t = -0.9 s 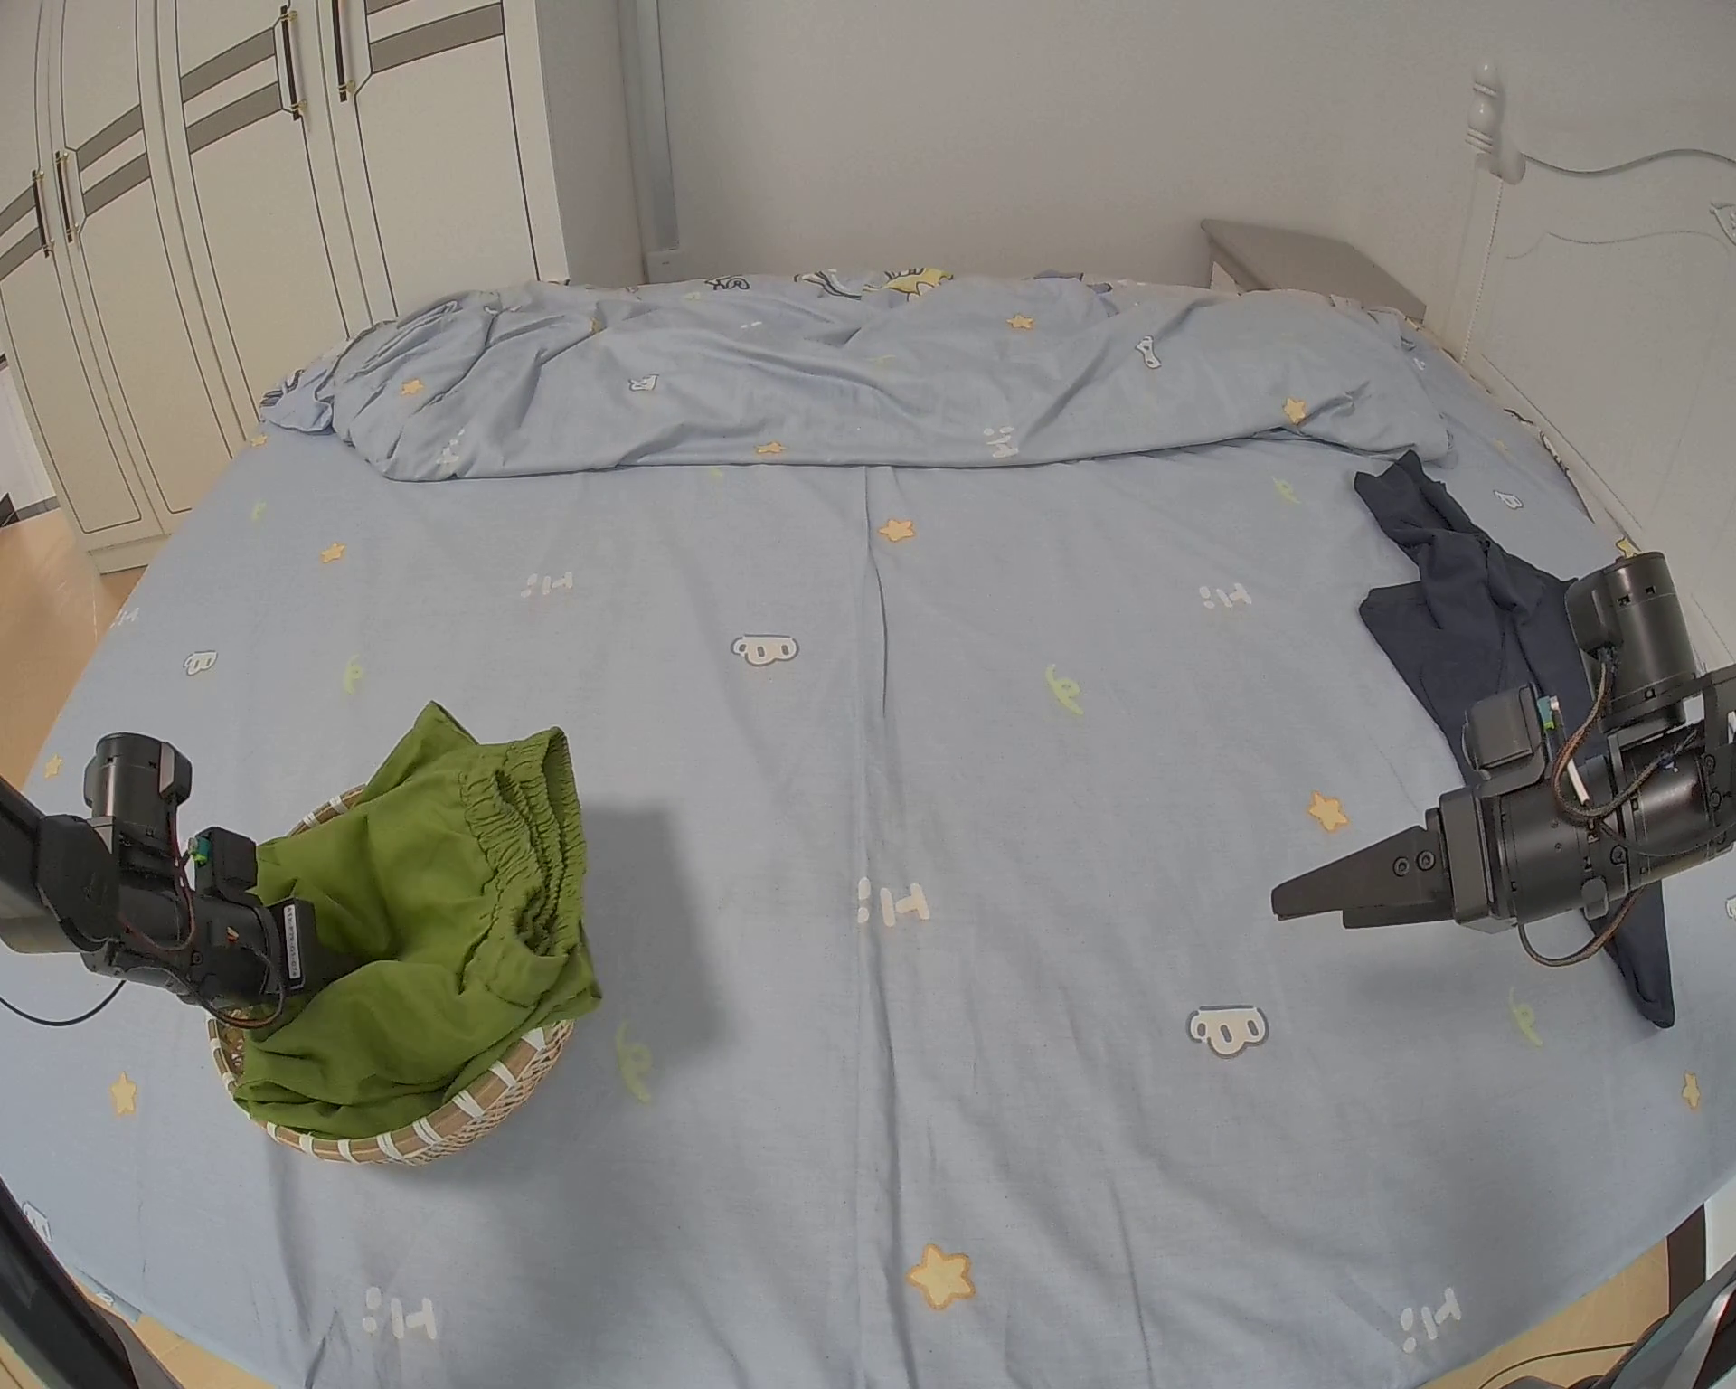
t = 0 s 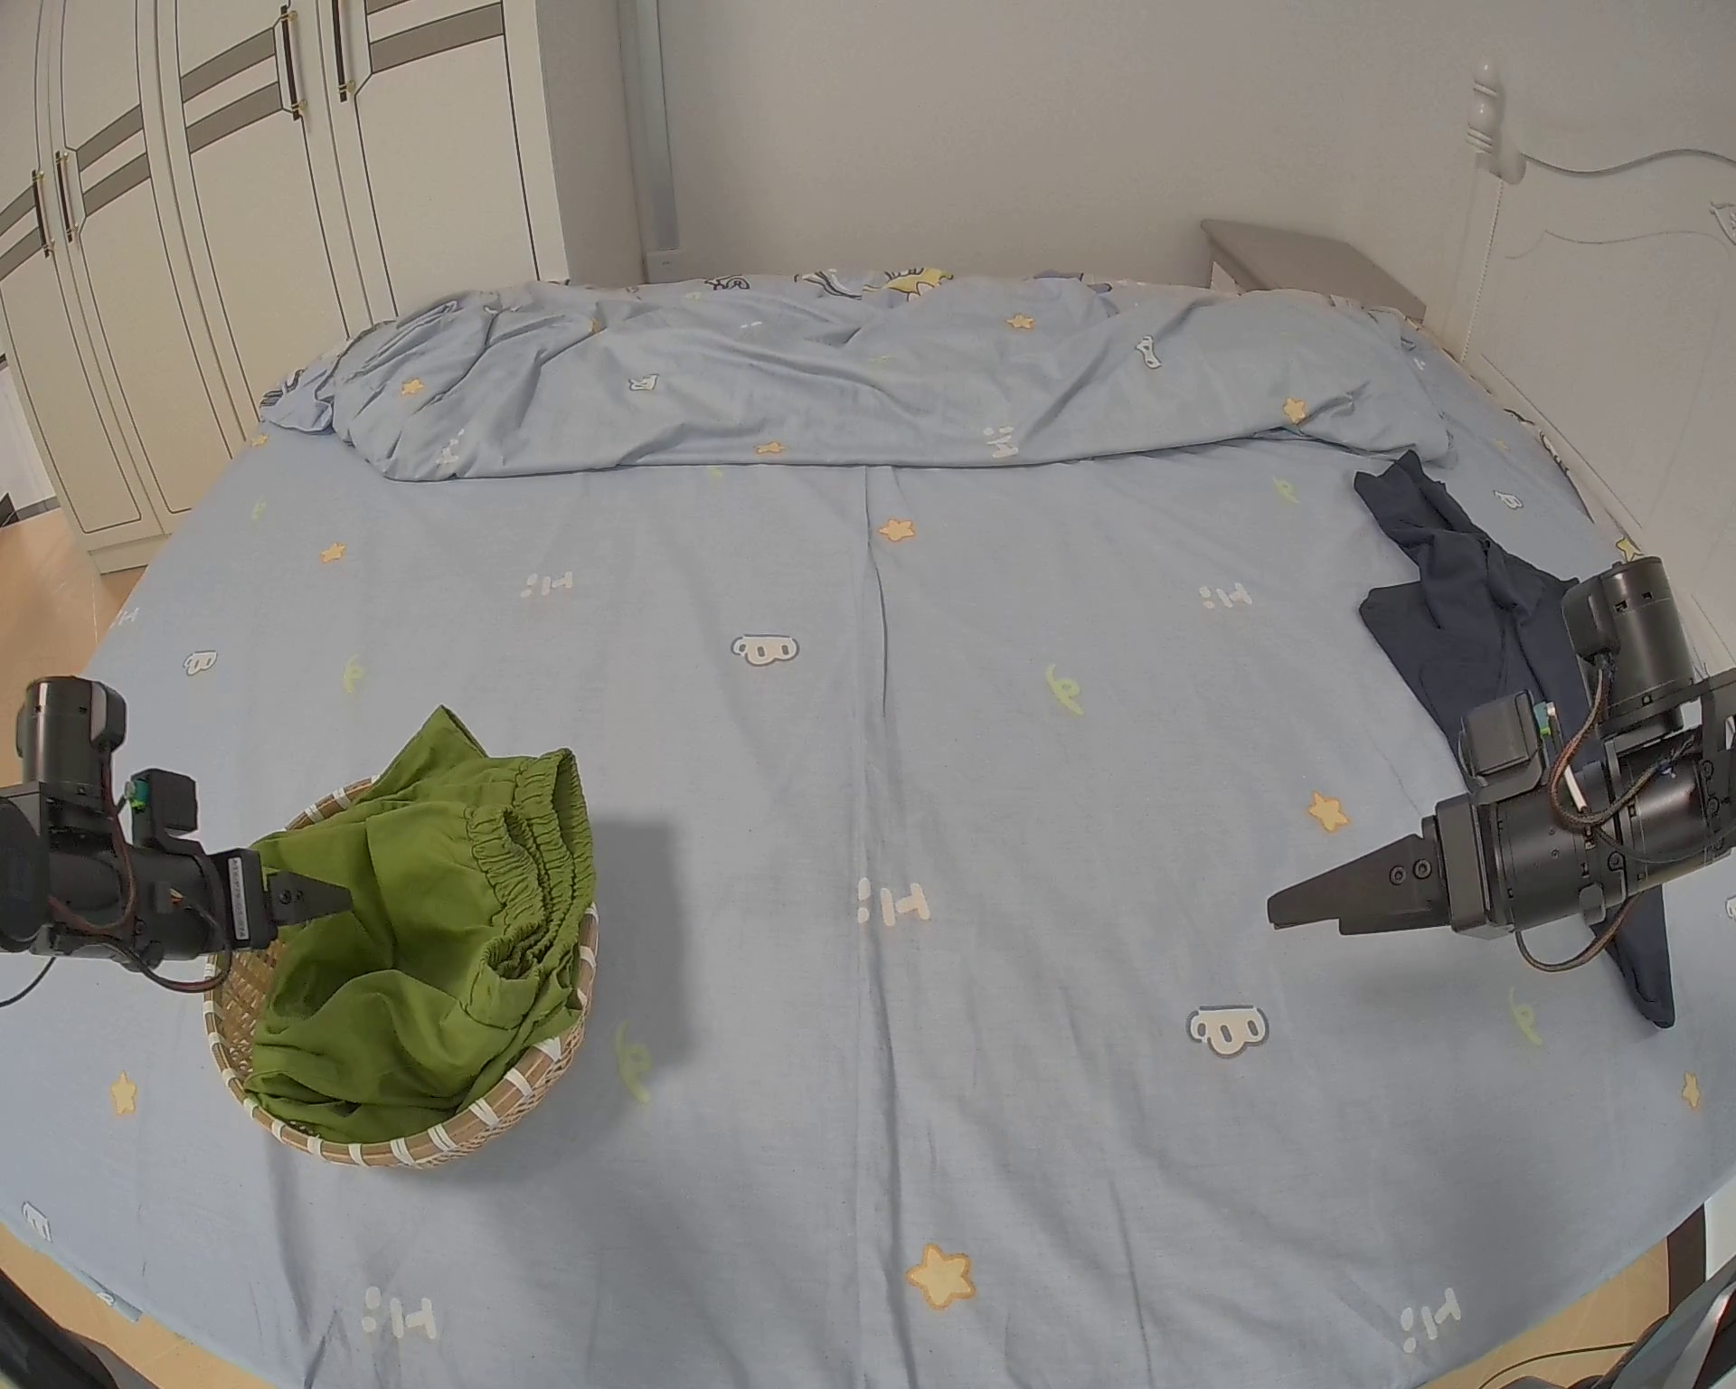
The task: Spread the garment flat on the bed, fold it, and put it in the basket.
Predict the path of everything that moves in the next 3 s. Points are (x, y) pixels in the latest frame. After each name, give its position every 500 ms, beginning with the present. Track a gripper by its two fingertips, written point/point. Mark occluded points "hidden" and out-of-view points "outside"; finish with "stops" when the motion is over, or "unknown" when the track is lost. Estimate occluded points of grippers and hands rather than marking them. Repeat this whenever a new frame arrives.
robot's left gripper: (252, 911)/(348, 899) (169, 864)/(275, 877) (149, 1141)/(267, 1239) (100, 1207)/(218, 1274) (35, 1191)/(148, 1224) (78, 1194)/(182, 1234) (73, 1166)/(192, 1225)
robot's right gripper: (1275, 912)/(1343, 924) (1397, 928)/(1443, 898) (1567, 1216)/(1592, 1084) (1529, 1299)/(1606, 1177) (1604, 1166)/(1704, 1106) stops

